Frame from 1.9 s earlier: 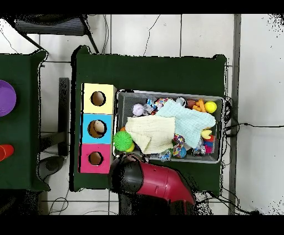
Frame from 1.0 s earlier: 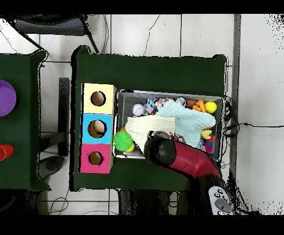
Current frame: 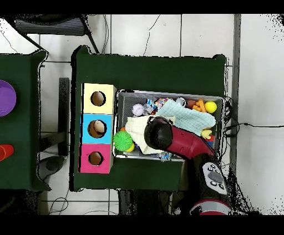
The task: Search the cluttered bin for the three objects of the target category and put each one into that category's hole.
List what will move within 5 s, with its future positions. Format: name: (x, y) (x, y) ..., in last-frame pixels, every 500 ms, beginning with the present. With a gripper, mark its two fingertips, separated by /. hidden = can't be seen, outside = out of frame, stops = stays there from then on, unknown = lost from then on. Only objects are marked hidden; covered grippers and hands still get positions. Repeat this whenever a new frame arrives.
multicolored polka-dot cloth: (170, 124) (170, 124) (170, 124) (170, 124) (170, 124) (170, 125) (171, 125) (166, 125) (156, 126) hidden hidden
cream cloth: (152, 133) (152, 133) (152, 133) (152, 133) (152, 133) (153, 134) (153, 134) (150, 133) (143, 133) (139, 135) (137, 138)
light blue cloth: (186, 122) (186, 122) (186, 122) (186, 122) (187, 122) (188, 123) (188, 122) (184, 122) (172, 124) (162, 127) (160, 131)
white ball: (138, 110) (138, 110) (138, 110) (138, 110) (138, 110) (138, 110) (138, 110) (137, 109) (132, 109) (128, 110) (128, 111)
blue and silver wrapped item: (150, 106) (150, 106) (150, 106) (150, 106) (150, 106) (150, 106) (150, 106) (149, 105) (143, 105) (139, 106) (139, 106)
gripper: (156, 117)/(165, 118) (163, 117)/(171, 118) (167, 120)/(176, 121) (168, 120)/(176, 121) (169, 124)/(177, 125) (172, 122)/(174, 123) (171, 121)/(172, 121) (160, 128)/(161, 128) (150, 133)/(151, 133) (147, 140)/(147, 140) (146, 143)/(149, 143)

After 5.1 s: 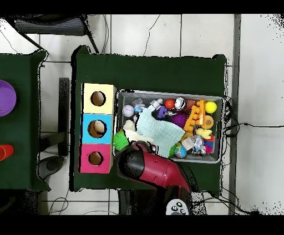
multicolored polka-dot cloth: hidden (146, 132) (146, 132) (146, 132) (146, 132) (146, 133) (146, 136) stops
cream cloth: (137, 138) (138, 141) (138, 141) (138, 141) (138, 141) (140, 142) (142, 144) stops
gripper: (146, 143)/(149, 143) (145, 137)/(154, 139) (145, 135)/(153, 137) (143, 136)/(152, 137) (142, 142)/(152, 144) (151, 156)/(160, 157) (152, 174)/(161, 176) (151, 181)/(160, 182) (155, 173)/(164, 174) (154, 166)/(162, 168) (143, 169)/(150, 170)

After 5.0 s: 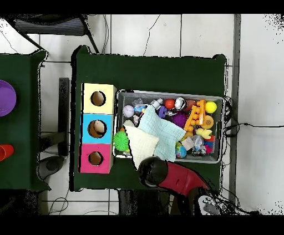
multicolored polka-dot cloth: (146, 138) (146, 139) (145, 140) (144, 142) (144, 142) (144, 142) (143, 143) (144, 142) (143, 140) (141, 138) (138, 139)
cream cloth: (142, 145) (142, 145) (141, 144) (141, 144) (141, 144) (141, 144) (141, 144) (141, 142) (140, 139) (139, 136) (138, 134)
gripper: (148, 168)/(156, 170) (143, 167)/(143, 167) (143, 163)/(143, 163) (139, 167)/(139, 167) (140, 169)/(140, 169) (140, 169)/(140, 169) (140, 171)/(140, 171) (142, 165)/(142, 165) (143, 155)/(143, 155) (136, 149)/(136, 149) (133, 145)/(133, 145)

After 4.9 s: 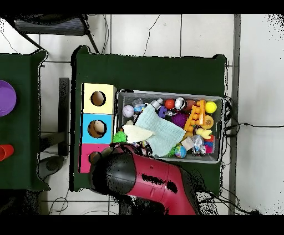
multicolored polka-dot cloth: (138, 139) (136, 138) (134, 136) (126, 134) (123, 128) (111, 123) (102, 118) (97, 108) (97, 102) (98, 100) (99, 100)
gripper: (133, 147)/(133, 147) (133, 140)/(133, 140) (123, 136)/(123, 136) (117, 139)/(117, 139) (115, 133)/(115, 133) (102, 129)/(102, 129) (92, 121)/(92, 121) (88, 109)/(88, 109) (87, 103)/(87, 103) (86, 97)/(86, 97) (85, 96)/(85, 96)

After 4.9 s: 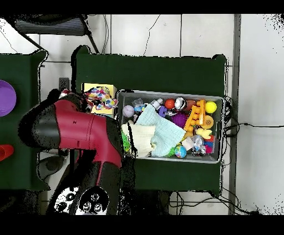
multicolored polka-dot cloth: (99, 99) (97, 102) (94, 104) (86, 110) (79, 118) (72, 128) (54, 135) (49, 130) (53, 123) (66, 110) (69, 111)
gripper: (85, 95)/(85, 95) (81, 102)/(81, 102) (75, 112)/(75, 112) (62, 126)/(62, 126) (53, 137)/(53, 137) (49, 139)/(49, 139) (40, 144)/(40, 144) (33, 138)/(33, 138) (37, 134)/(37, 134) (50, 115)/(50, 115) (61, 112)/(61, 112)

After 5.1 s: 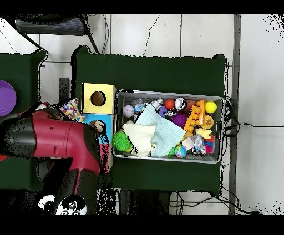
multicolored polka-dot cloth: (70, 111) (73, 109) (75, 109) (78, 110) (82, 110) (83, 109) hidden hidden hidden hidden hidden
gripper: (62, 112)/(62, 112) (71, 110)/(71, 110) (87, 101)/(87, 101) (102, 102)/(102, 102) (110, 102)/(110, 102) (101, 93)/(101, 93) (87, 93)/(87, 93) (83, 92)/(83, 92) (85, 91)/(85, 91) (87, 84)/(87, 84) (91, 76)/(91, 76)

